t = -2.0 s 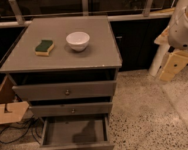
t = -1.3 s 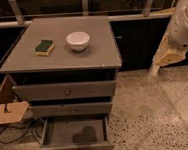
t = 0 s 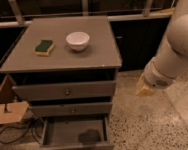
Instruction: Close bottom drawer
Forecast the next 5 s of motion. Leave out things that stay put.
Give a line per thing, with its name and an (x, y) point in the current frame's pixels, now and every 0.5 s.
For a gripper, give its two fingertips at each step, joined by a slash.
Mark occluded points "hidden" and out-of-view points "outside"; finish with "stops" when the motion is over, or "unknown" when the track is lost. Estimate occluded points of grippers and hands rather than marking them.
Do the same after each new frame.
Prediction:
robot gripper with yellow fingers: (137, 91)/(137, 94) (136, 94)/(137, 98) (134, 110)/(134, 113) (131, 125)/(131, 127) (129, 130)/(130, 133) (126, 137)/(126, 140) (121, 142)/(122, 144) (119, 144)/(119, 147) (114, 146)/(115, 149) (109, 148)/(110, 149) (108, 149)/(109, 149)

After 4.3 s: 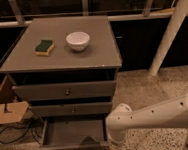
robot gripper with yellow fingers: (110, 148)/(111, 149) (108, 149)/(109, 149) (108, 149)/(108, 149) (107, 149)/(108, 149) (105, 149)/(106, 149) (104, 149)/(105, 149) (104, 149)/(105, 149) (102, 149)/(103, 149) (100, 149)/(101, 149) (100, 149)/(100, 149) (100, 148)/(99, 149)

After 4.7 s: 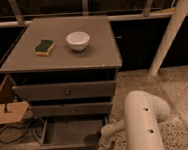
gray wooden drawer with knob: (75, 133) (75, 133) (75, 132) (75, 132) (75, 130) (75, 130) (75, 130) (75, 130) (75, 129) (75, 129) (75, 128)
robot gripper with yellow fingers: (100, 148)/(100, 149) (100, 147)/(99, 149) (100, 146)/(99, 149) (100, 144)/(98, 149) (101, 140)/(96, 149) (100, 143)/(98, 149) (98, 144)/(98, 149) (95, 143)/(96, 148) (94, 141)/(94, 145) (93, 140)/(93, 143) (93, 137)/(92, 145)

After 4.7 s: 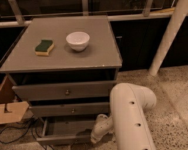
gray wooden drawer with knob: (75, 129) (75, 127) (75, 126) (75, 125) (75, 125) (75, 125) (75, 125) (75, 125) (75, 125) (75, 124) (75, 123)
robot gripper with yellow fingers: (93, 140)/(93, 143) (93, 136)/(91, 146) (94, 132)/(89, 148) (95, 130)/(88, 149) (94, 132)/(90, 149) (93, 137)/(92, 144) (92, 136)/(93, 139) (92, 132)/(92, 135) (91, 131)/(92, 134) (92, 130)/(91, 136) (94, 127)/(88, 141)

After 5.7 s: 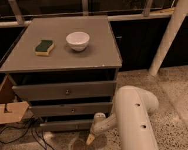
robot gripper with yellow fingers: (95, 124)/(88, 145) (93, 128)/(90, 139) (91, 131)/(91, 134) (89, 128)/(90, 131) (89, 126)/(89, 129) (90, 125)/(90, 128) (89, 127)/(89, 129) (89, 128)/(89, 131) (88, 129)/(88, 132) (88, 129)/(88, 133) (90, 127)/(86, 138)

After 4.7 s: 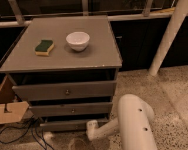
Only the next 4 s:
robot gripper with yellow fingers: (88, 129)/(88, 133) (91, 125)/(85, 140) (91, 125)/(85, 139) (89, 127)/(87, 133) (87, 127)/(86, 130) (85, 125)/(84, 128) (83, 124)/(83, 127) (86, 125)/(86, 128) (94, 129)/(94, 132)

